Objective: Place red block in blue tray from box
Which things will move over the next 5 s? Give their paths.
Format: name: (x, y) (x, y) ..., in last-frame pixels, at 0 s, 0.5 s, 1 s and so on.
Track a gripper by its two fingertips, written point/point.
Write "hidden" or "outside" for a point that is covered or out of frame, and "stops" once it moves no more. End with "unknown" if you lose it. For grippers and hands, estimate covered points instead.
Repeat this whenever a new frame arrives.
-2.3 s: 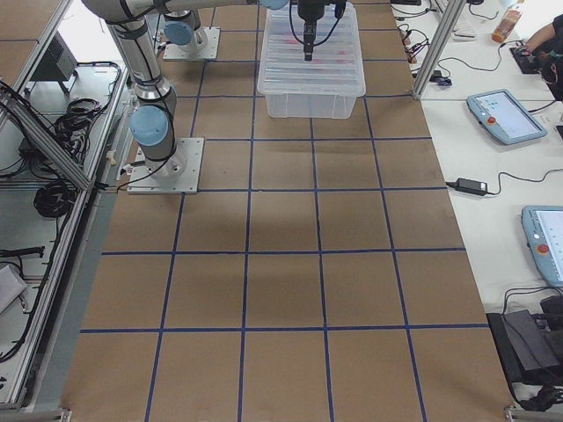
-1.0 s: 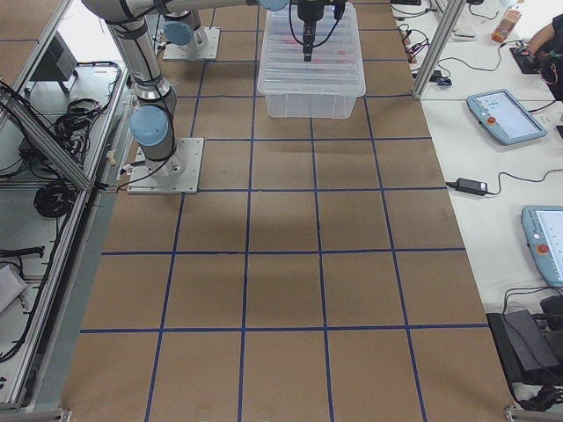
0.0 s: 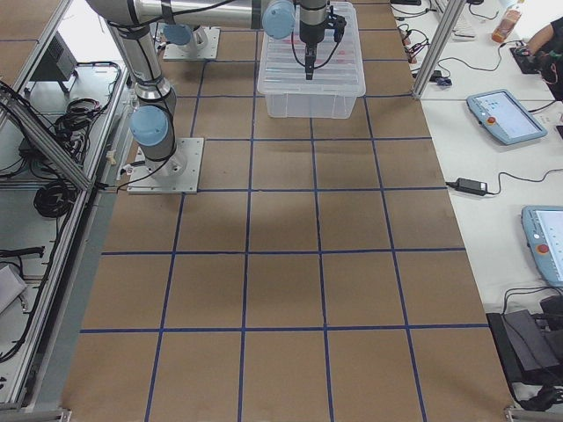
clear plastic box lid: (311, 50) (311, 50) (312, 53) (314, 62) (315, 74) (317, 86) stops
robot's left gripper: outside outside outside outside outside outside outside outside (308, 2)/(308, 13) (309, 15)/(309, 26) (303, 24)/(305, 34)
robot's right gripper: (312, 64)/(310, 81) (312, 82)/(311, 99) (312, 89)/(312, 106) (315, 102)/(315, 116) (319, 121)/(316, 135) (320, 135)/(315, 150) (319, 131)/(314, 146) (321, 91)/(320, 108) (313, 59)/(312, 78) (307, 62)/(304, 79) (307, 64)/(304, 80)

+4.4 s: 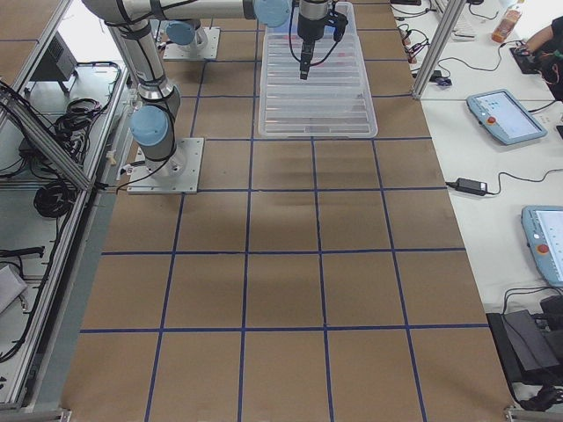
robot's left gripper: (309, 13)/(309, 25) (304, 21)/(306, 32) (300, 31)/(303, 42) (304, 37)/(305, 48) (306, 44)/(306, 51) (306, 40)/(306, 44) (309, 14)/(310, 17) outside outside (305, 7)/(304, 10) outside/(301, 1)
robot's right gripper: (307, 62)/(304, 79) (308, 63)/(304, 80) (307, 64)/(303, 81) (307, 64)/(303, 81) (307, 64)/(303, 80) (308, 63)/(304, 80) (308, 64)/(304, 80) (310, 68)/(307, 84) (314, 91)/(312, 110) (306, 131)/(307, 152) (299, 144)/(299, 166)

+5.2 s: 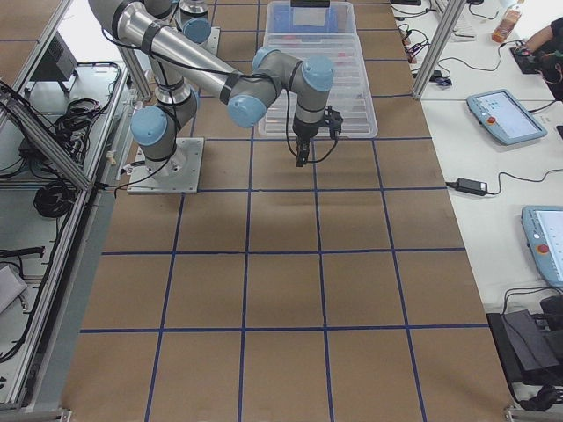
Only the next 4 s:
clear plastic box lid: (317, 86) (317, 82) (317, 81) (317, 79) (316, 69) (314, 54) stops
robot's right gripper: (300, 143)/(300, 165) (304, 134)/(306, 154) (307, 135)/(309, 156) (310, 134)/(312, 155) (309, 119)/(313, 139) (309, 100)/(314, 118) (309, 97)/(314, 115) (316, 82)/(320, 100) (314, 62)/(315, 80)

